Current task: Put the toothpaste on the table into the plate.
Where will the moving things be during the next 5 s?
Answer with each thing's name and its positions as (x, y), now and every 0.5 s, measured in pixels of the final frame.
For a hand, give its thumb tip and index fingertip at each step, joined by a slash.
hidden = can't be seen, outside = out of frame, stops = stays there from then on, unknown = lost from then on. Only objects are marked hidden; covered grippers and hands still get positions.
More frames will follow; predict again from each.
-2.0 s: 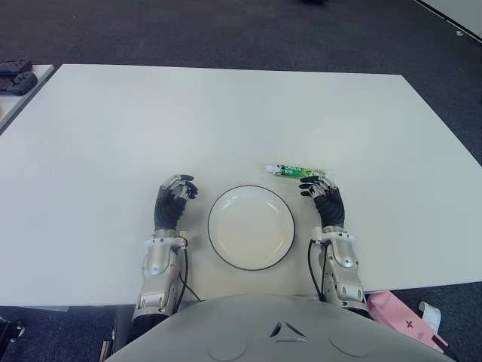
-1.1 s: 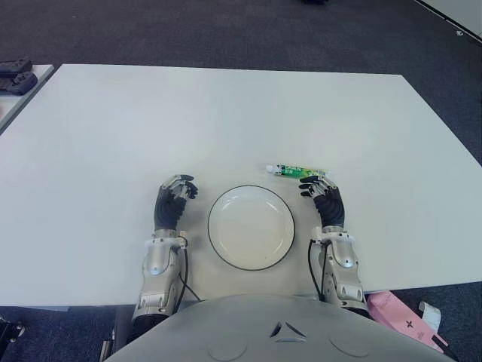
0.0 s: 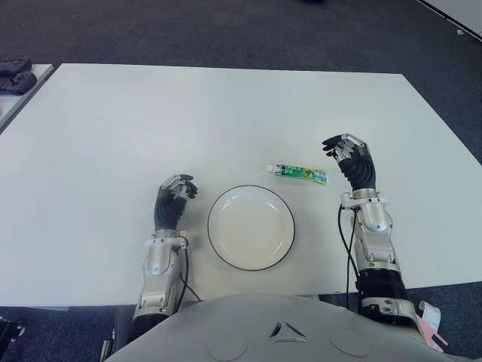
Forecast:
green toothpaste tube: (299, 173) (299, 173) (299, 173) (299, 173) (299, 173) (299, 173) (298, 173) (297, 173) (297, 170) (297, 167) (309, 160)
left robot hand: (186, 188)/(194, 178) (188, 188)/(195, 178) (188, 189)/(195, 179) (186, 190)/(194, 181) (185, 193)/(193, 183) (184, 195)/(192, 185) (183, 197)/(191, 187) (182, 200)/(189, 190) stops
right robot hand: (334, 149)/(322, 143) (330, 136)/(319, 127) (316, 137)/(304, 126) (300, 155)/(291, 137) (295, 166)/(287, 145) (296, 172)/(287, 150) (296, 177)/(286, 155) (295, 180)/(286, 157) (293, 179)/(285, 159) (292, 173)/(288, 156) (304, 163)/(295, 154)

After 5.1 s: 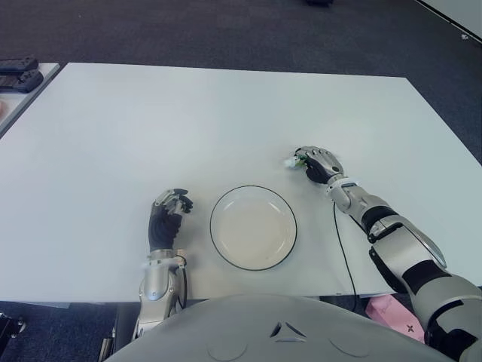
green toothpaste tube: (312, 159) (315, 161) (312, 157) (309, 152) (296, 149) (288, 150) (274, 166) (254, 198) (247, 216) (246, 219) (246, 221)
right robot hand: (307, 161)/(296, 154) (310, 156)/(299, 154) (309, 153)/(298, 147) (307, 149)/(297, 141) (301, 146)/(287, 137) (294, 148)/(278, 138) (281, 162)/(263, 155) (263, 188)/(246, 188) (256, 203)/(240, 205) (252, 216)/(239, 219) (251, 216)/(238, 219)

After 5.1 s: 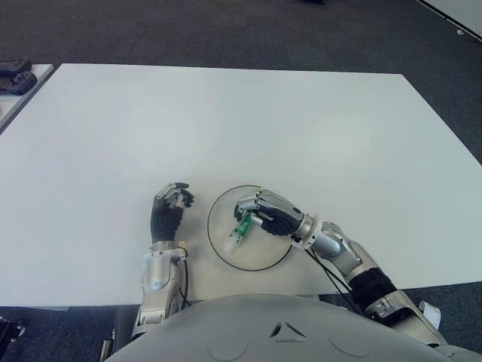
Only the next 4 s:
green toothpaste tube: (246, 221) (251, 218) (254, 218) stops
right robot hand: (251, 216)/(238, 219) (258, 202)/(246, 205) (279, 181)/(266, 181) (299, 167)/(288, 165) (314, 165)/(305, 158) (319, 174)/(309, 166) (319, 172)/(309, 164) (320, 175)/(309, 168) (319, 178)/(308, 172)

